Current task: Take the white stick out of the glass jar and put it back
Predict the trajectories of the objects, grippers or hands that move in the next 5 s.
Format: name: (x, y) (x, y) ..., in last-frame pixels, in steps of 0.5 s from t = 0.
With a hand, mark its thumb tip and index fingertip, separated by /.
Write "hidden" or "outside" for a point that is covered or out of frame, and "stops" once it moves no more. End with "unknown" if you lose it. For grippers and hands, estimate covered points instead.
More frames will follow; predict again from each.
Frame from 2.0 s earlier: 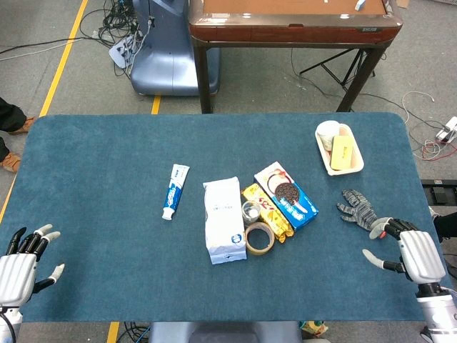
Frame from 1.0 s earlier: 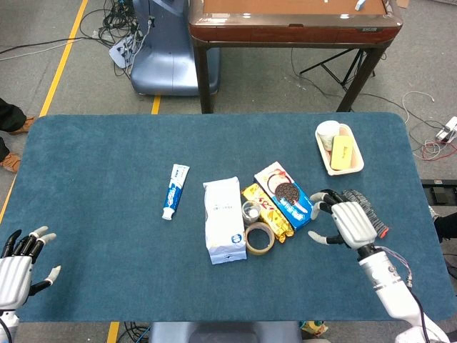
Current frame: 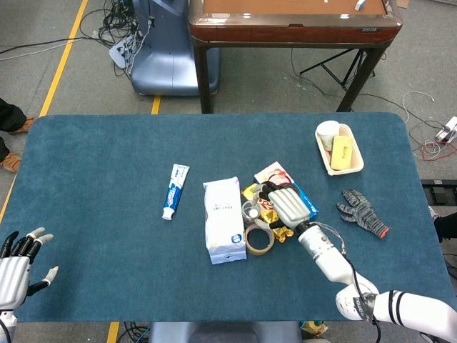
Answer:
white-capped translucent stick (tube): (251, 212) (251, 212) (251, 211) (252, 206) (274, 194) (315, 182) (327, 188) (322, 189) (329, 190) stops
left robot hand: (57, 267)/(53, 236) (56, 267)/(51, 237) (56, 267)/(51, 236) (56, 266)/(51, 235) (59, 265)/(55, 233) (66, 262)/(64, 231) stops
right robot hand: (256, 221)/(253, 205) (250, 219)/(248, 207) (251, 218)/(250, 206) (253, 210)/(253, 198) (273, 198)/(273, 188) (314, 186)/(313, 178) (326, 193)/(326, 183) (321, 195)/(319, 186) (326, 195)/(326, 185) (322, 193)/(322, 184) (326, 190)/(326, 182)

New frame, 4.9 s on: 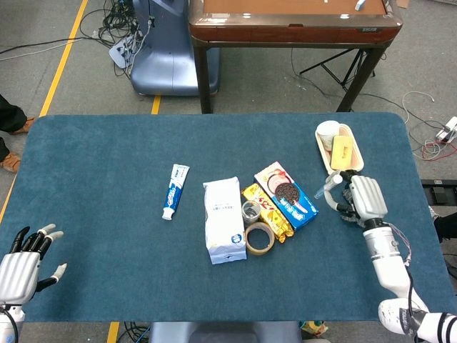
white-capped translucent stick (tube): (328, 186) (328, 188) (324, 191) (319, 193) (310, 196) (287, 194) (267, 192) (259, 198) (254, 208) (250, 213) (249, 212)
left robot hand: (66, 264)/(64, 233) (66, 264)/(64, 233) (66, 264)/(64, 233) (66, 264)/(64, 233) (66, 264)/(64, 233) (65, 265)/(62, 233) (63, 266)/(59, 235) (60, 267)/(57, 237) (59, 268)/(55, 237) (58, 267)/(54, 236) (61, 264)/(57, 233)
right robot hand: (326, 190)/(326, 182) (326, 191)/(327, 183) (322, 195)/(321, 187) (318, 198)/(316, 189) (310, 200)/(307, 191) (287, 198)/(284, 189) (269, 197)/(265, 188) (259, 202)/(257, 192) (257, 213)/(255, 192) (283, 216)/(280, 183) (333, 226)/(335, 190)

